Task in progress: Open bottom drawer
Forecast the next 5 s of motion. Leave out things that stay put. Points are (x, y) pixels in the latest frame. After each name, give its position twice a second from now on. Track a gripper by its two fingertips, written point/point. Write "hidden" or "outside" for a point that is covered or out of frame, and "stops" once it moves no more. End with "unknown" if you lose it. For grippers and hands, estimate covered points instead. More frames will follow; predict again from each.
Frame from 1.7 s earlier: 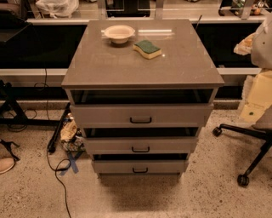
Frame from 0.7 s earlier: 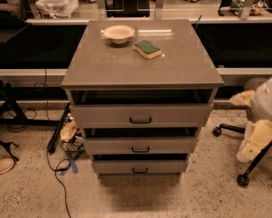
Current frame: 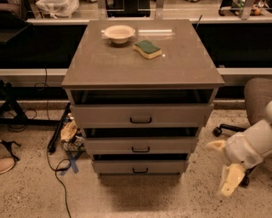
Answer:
robot gripper with yellow fingers: (207, 146)/(222, 196) (205, 148)/(223, 198) (200, 156)/(217, 202) (181, 170)/(195, 213) (175, 174)/(188, 216) (176, 173)/(185, 215) (176, 169)/(180, 211) (173, 163)/(174, 201) (168, 162)/(171, 199) (163, 159)/(167, 196) (161, 157)/(166, 192)

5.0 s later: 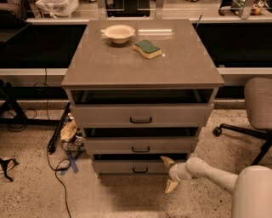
grey bottom drawer with black handle: (140, 162) (140, 162) (140, 162) (140, 162) (140, 162) (140, 162) (140, 165) (140, 169) stops
robot gripper with yellow fingers: (161, 157)/(166, 192) (159, 157)/(165, 192) (157, 156)/(163, 189) (156, 154)/(162, 186) (159, 155)/(162, 183) (161, 157)/(162, 179) (163, 163)/(165, 179) (167, 170)/(169, 183) (169, 172)/(171, 186) stops

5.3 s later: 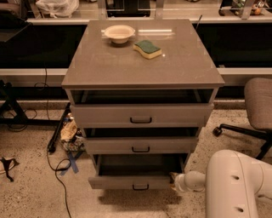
robot gripper with yellow fingers: (170, 173)/(172, 187) (170, 173)/(172, 187) (170, 173)/(172, 187) (171, 175)/(172, 191) (166, 172)/(170, 201) (160, 169)/(169, 207) (159, 167)/(167, 205) (161, 167)/(167, 204) (163, 167)/(168, 203) (165, 173)/(166, 197) (167, 178)/(167, 195)

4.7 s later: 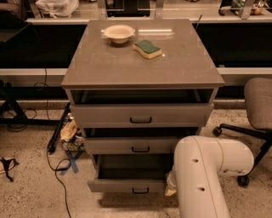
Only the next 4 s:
grey bottom drawer with black handle: (140, 174) (141, 176) (141, 179) stops
robot gripper with yellow fingers: (166, 175)/(166, 195) (168, 180)/(168, 195) (170, 185)/(170, 199) (171, 188)/(171, 202) (171, 188)/(171, 202) (172, 186)/(172, 205) (173, 179)/(174, 212) (184, 171)/(188, 213) (208, 162)/(210, 207)

